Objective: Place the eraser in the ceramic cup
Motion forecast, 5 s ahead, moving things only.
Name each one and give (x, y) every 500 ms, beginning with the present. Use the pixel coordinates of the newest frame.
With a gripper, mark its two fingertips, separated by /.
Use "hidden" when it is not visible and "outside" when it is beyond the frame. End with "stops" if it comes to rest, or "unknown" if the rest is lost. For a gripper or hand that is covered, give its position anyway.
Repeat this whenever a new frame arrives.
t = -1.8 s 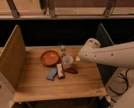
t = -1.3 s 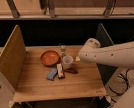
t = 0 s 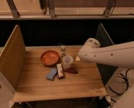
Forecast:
robot's right gripper: (77, 60)/(93, 61) (73, 59)/(89, 59) (64, 60)/(79, 60) (64, 60)/(79, 60) (61, 67)/(76, 65) (58, 72)/(71, 70) (57, 73)/(71, 71) (54, 74)/(67, 72) (51, 71)/(64, 68) (52, 69)/(64, 66) (53, 67)/(65, 65)

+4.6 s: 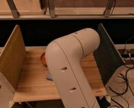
robot's right gripper: (52, 69)/(64, 66) (54, 67)/(66, 65) (57, 68)/(64, 67) (60, 66)/(61, 66) (62, 58)/(63, 58) (65, 55)/(66, 54) (70, 46)/(70, 45) (74, 37)/(75, 37) (74, 38)/(75, 37) (75, 39)/(76, 39) (75, 43)/(75, 44)

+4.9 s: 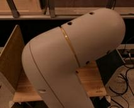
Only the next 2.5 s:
robot's right gripper: (75, 43)/(75, 43) (75, 43)/(76, 43) (74, 43)/(75, 43) (71, 43)/(77, 43) (68, 43)/(81, 43) (68, 43)/(81, 43)

